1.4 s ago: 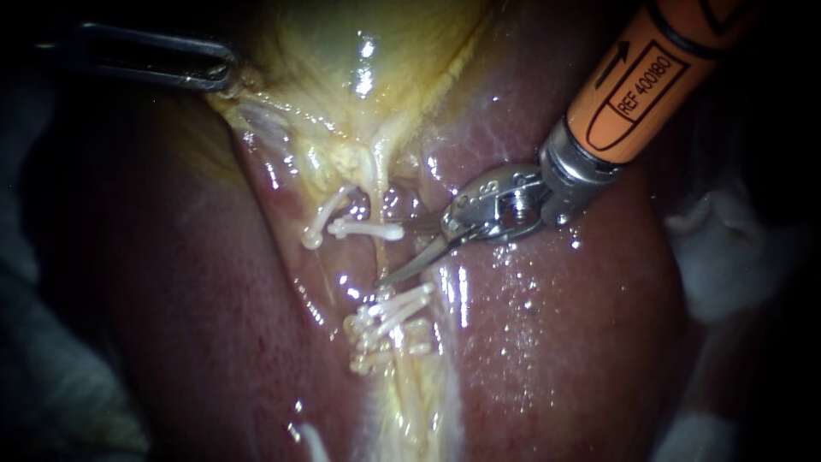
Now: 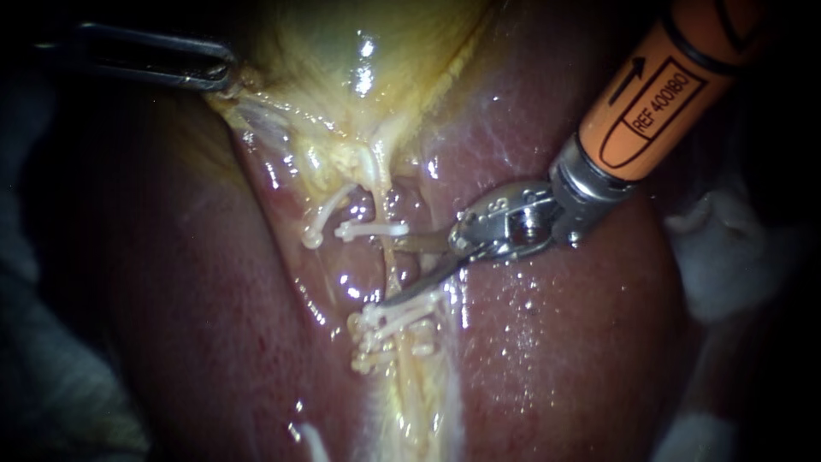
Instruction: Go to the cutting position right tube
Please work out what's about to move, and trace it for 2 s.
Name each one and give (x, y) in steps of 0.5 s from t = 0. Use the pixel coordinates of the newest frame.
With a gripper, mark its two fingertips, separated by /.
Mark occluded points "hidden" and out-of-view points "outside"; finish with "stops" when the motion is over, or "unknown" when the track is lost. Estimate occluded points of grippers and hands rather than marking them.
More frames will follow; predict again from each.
thin pale tube with white clips: (389, 255) (380, 255) (375, 257) stops
right gripper: (377, 305)/(384, 243) (348, 308)/(340, 250) (320, 306)/(307, 253) (314, 321)/(296, 269) (310, 314)/(291, 264)

